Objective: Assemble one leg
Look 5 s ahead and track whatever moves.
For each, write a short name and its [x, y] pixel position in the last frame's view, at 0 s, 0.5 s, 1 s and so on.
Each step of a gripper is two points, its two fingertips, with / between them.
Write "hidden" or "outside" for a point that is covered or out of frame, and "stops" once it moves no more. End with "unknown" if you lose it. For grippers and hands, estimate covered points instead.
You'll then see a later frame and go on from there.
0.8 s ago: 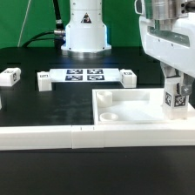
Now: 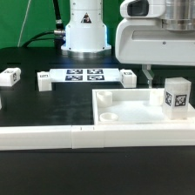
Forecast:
gripper: [159, 87]/outside [162, 90]/outside [168, 90]/[192, 86] [169, 89]/[187, 88] [170, 87]/[188, 90] [175, 86]/[187, 91] [174, 85]/[187, 94] [167, 84]/outside [161, 87]/outside [159, 91]/outside [166, 90]/[189, 87]

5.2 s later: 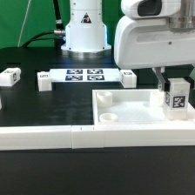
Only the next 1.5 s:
white table leg with tags: [177, 99] [177, 99] [166, 99] [165, 99]
white square tabletop: [142, 111] [142, 111] [132, 107] [133, 108]
gripper: [169, 90]/[186, 88] [169, 89]/[187, 89] [161, 87]/[179, 90] [152, 86]/[176, 92]

